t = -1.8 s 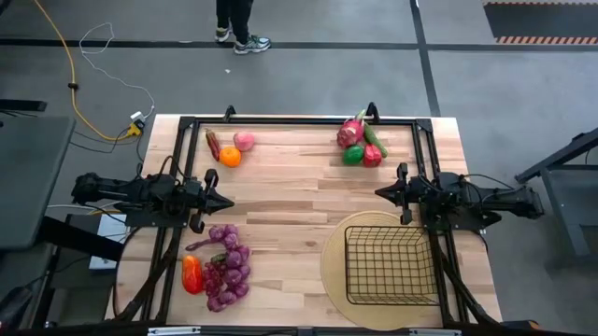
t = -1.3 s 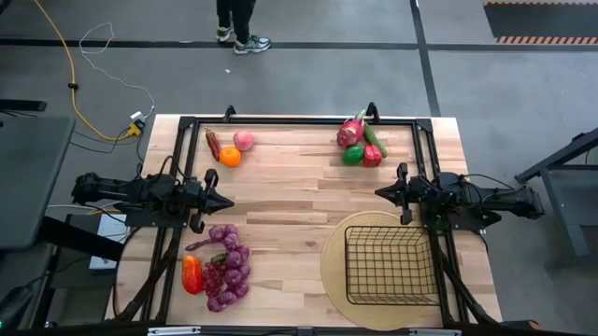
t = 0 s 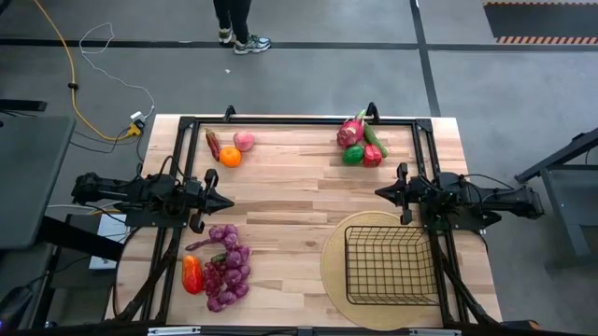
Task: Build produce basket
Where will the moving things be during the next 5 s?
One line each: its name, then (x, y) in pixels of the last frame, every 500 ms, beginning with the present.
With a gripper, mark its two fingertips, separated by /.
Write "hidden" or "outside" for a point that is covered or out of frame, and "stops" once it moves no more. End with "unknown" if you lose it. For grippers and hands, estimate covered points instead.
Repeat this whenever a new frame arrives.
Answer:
robot's left gripper: (234, 205)/(234, 206) (234, 205)/(234, 206) (234, 205)/(234, 206) (234, 205)/(234, 206) (234, 205)/(234, 206) (234, 205)/(234, 206) (234, 205)/(234, 206) (234, 205)/(234, 206) (234, 205)/(234, 206) (234, 195)/(234, 195) (229, 176)/(229, 176)
robot's right gripper: (374, 192)/(374, 192) (374, 192)/(374, 192) (374, 192)/(374, 192) (374, 192)/(374, 192) (374, 192)/(374, 192) (374, 192)/(374, 192) (374, 192)/(374, 192) (374, 192)/(374, 192) (405, 154)/(405, 154) (398, 139)/(398, 139) (386, 139)/(386, 139)

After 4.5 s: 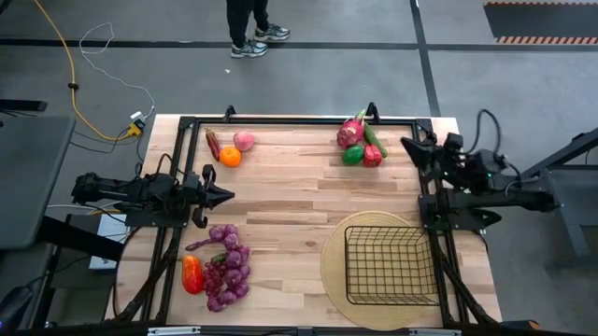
robot's left gripper: (234, 195)/(234, 195) (229, 176)/(229, 176) (234, 158)/(235, 162) (232, 147)/(235, 157) (232, 146)/(235, 157) stops
robot's right gripper: (398, 139)/(398, 139) (386, 139)/(386, 139) (381, 143)/(381, 142) (363, 147)/(371, 143) (378, 138)/(393, 133) (386, 159)/(402, 158) (371, 156)/(385, 158) (365, 153)/(379, 155) (366, 155)/(379, 157) (373, 151)/(382, 152) (375, 152)/(379, 150)

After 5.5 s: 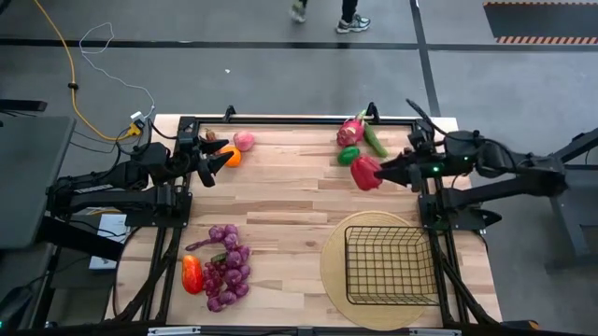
red bell pepper: (366, 173) (378, 216) (391, 260) (405, 271) (407, 266) (409, 262) stops
robot's right gripper: (375, 174)/(375, 170) (383, 220)/(386, 214) (399, 265)/(402, 254) (413, 276)/(414, 261) (412, 270)/(414, 255) (416, 269)/(416, 250) (383, 236)/(389, 221) (386, 180)/(395, 171) (379, 158)/(386, 151) (374, 153)/(384, 145) (371, 157)/(383, 158)

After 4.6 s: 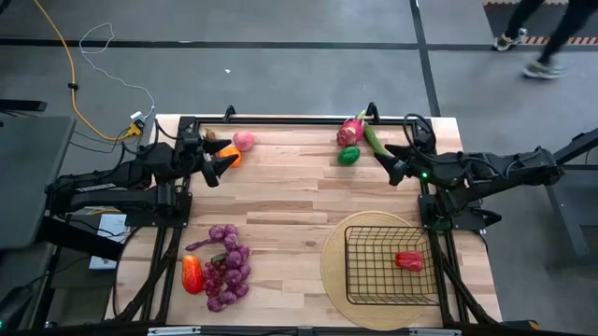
green lime: (349, 156) (349, 156) (349, 156) (349, 156) (349, 156) (349, 155) (350, 154) (351, 152) (350, 156) (345, 168) (349, 195)
robot's left gripper: (232, 142)/(239, 155) (233, 136)/(240, 149) (236, 133)/(245, 144) (243, 133)/(253, 144) (241, 131)/(251, 141) (241, 133)/(251, 143) (241, 133)/(251, 143) (241, 133)/(251, 144) (252, 137)/(256, 149) (261, 143)/(261, 161) (260, 140)/(261, 159)
robot's right gripper: (375, 153)/(384, 146) (369, 162)/(381, 164) (367, 155)/(381, 159) (362, 153)/(375, 159) (348, 147)/(358, 156) (341, 150)/(351, 159) (344, 153)/(354, 164) (352, 156)/(358, 161) (341, 159)/(346, 157) (345, 166)/(347, 160) (355, 205)/(356, 198)

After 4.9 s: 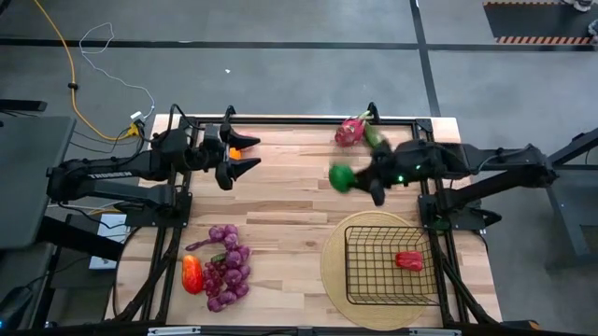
green lime: (342, 177) (372, 249) (385, 259) stops
robot's left gripper: (260, 140)/(261, 159) (260, 140)/(261, 158) (259, 137)/(261, 155) (259, 137)/(261, 155) (259, 137)/(261, 155) (259, 138)/(261, 156) (260, 138)/(261, 156) (259, 137)/(261, 155) (257, 132)/(261, 149) (238, 124)/(256, 138) (219, 140)/(238, 150)
robot's right gripper: (349, 188)/(351, 182) (387, 262)/(389, 253) (396, 258)/(398, 248) (392, 260)/(393, 249) (395, 262)/(395, 244) (366, 212)/(373, 197) (345, 174)/(348, 163) (346, 171)/(347, 159) stops

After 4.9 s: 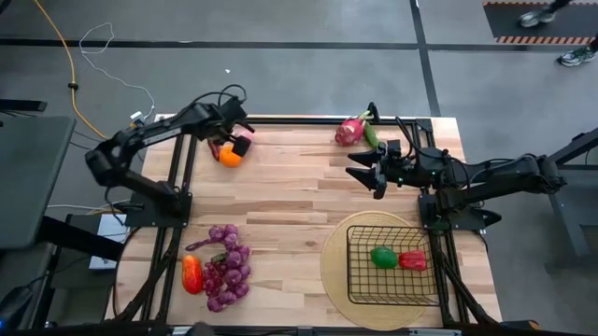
orange: (230, 157) (230, 157) (230, 158) (233, 153) (257, 152) (287, 165) (300, 175) (302, 178) (304, 178) (310, 173) (317, 172)
robot's left gripper: (218, 136)/(237, 147) (220, 150)/(238, 159) (220, 155)/(238, 165) (226, 155)/(239, 164) (254, 143)/(264, 157) (286, 163)/(290, 183) (299, 169)/(302, 188) (300, 172)/(302, 192) (302, 170)/(304, 191) (307, 165)/(309, 186) (319, 164)/(323, 183)
robot's right gripper: (346, 169)/(347, 156) (345, 170)/(347, 158) (345, 170)/(347, 158) (345, 170)/(347, 158) (345, 166)/(346, 159) (322, 173)/(325, 176) (315, 175)/(318, 178) (316, 171)/(319, 175) (315, 173)/(318, 177) stops

